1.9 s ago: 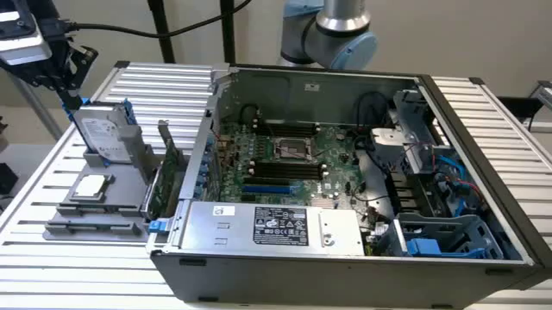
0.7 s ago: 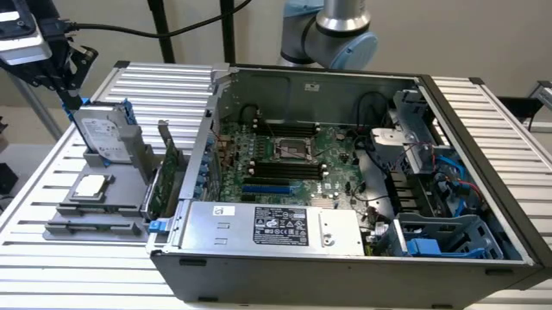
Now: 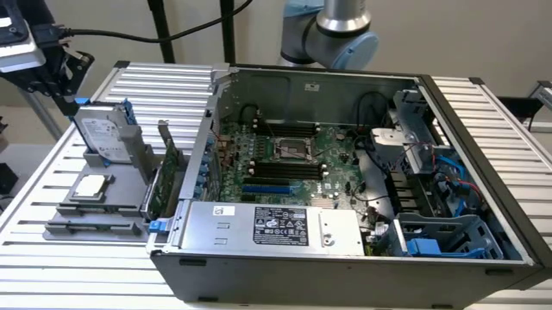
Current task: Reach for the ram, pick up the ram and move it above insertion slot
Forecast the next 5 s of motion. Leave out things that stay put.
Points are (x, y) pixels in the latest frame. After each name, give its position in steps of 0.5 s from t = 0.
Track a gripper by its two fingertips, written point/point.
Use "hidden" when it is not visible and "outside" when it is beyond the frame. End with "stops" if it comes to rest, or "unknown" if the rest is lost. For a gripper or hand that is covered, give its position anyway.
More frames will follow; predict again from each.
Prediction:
gripper: (74, 112)/(73, 112) (67, 123)/(67, 123) (60, 135)/(60, 135) (54, 147)/(54, 147) (53, 154)/(53, 154) stops

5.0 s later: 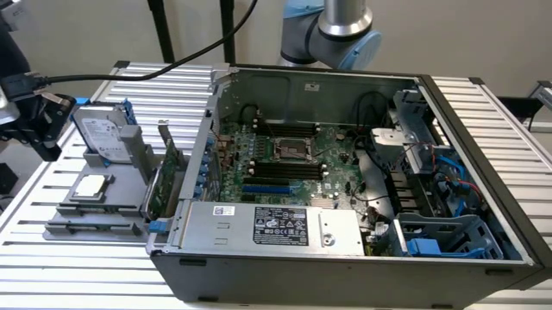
gripper: (55, 156)/(55, 156) (56, 158)/(56, 158) (57, 159)/(57, 159) (58, 161)/(58, 161) (59, 162)/(59, 162) (60, 164)/(59, 164) (61, 165)/(60, 165) (61, 166)/(61, 167) (62, 168)/(62, 168) stops

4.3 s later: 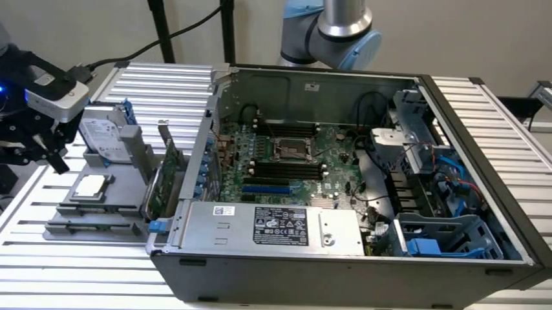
gripper: (63, 169)/(62, 169) (63, 170)/(63, 171) (64, 172)/(64, 172) (65, 173)/(65, 174) (66, 175)/(65, 175) (66, 176)/(66, 176) (67, 178)/(67, 178) (68, 179)/(67, 180) (69, 182)/(69, 182) (70, 185)/(70, 185) (72, 187)/(71, 187)

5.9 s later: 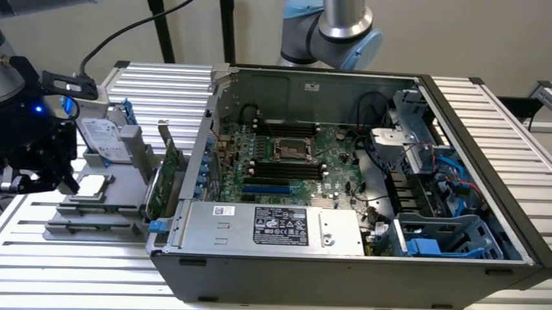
gripper: (71, 191)/(71, 191) (74, 186)/(68, 197) (77, 181)/(65, 202) (79, 186)/(67, 207) (81, 191)/(69, 212) (83, 196)/(71, 217) (86, 200)/(74, 221) (88, 204)/(77, 225) (90, 207)/(79, 228) (92, 210)/(82, 231) (94, 213)/(84, 234)

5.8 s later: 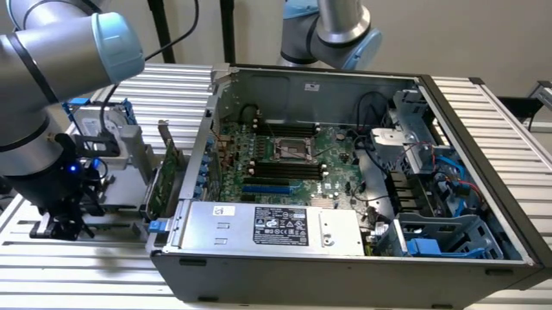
gripper: (95, 217)/(86, 237) (98, 218)/(88, 238) (98, 222)/(92, 234) (98, 222)/(93, 233) (97, 224)/(94, 231) (96, 227)/(95, 229) stops

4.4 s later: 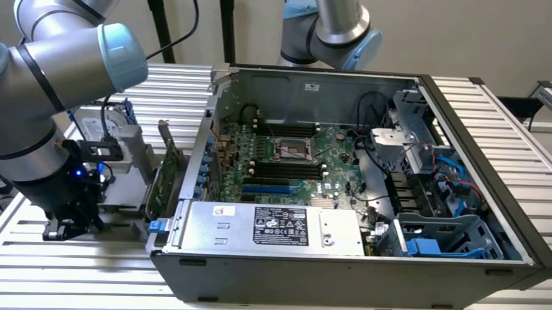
green RAM stick: (91, 226) (90, 225) (87, 224) (82, 220) (75, 213) (69, 206) (68, 196) (66, 187) (68, 176) (73, 165) (78, 154)
gripper: (95, 229)/(94, 231) (95, 229)/(94, 231) (93, 227)/(92, 229) (90, 223)/(89, 225) (84, 216)/(83, 218) (79, 208)/(78, 210) (75, 199)/(73, 202) (74, 191)/(73, 193) (76, 181)/(75, 183) (78, 170)/(77, 173) (83, 159)/(82, 162)

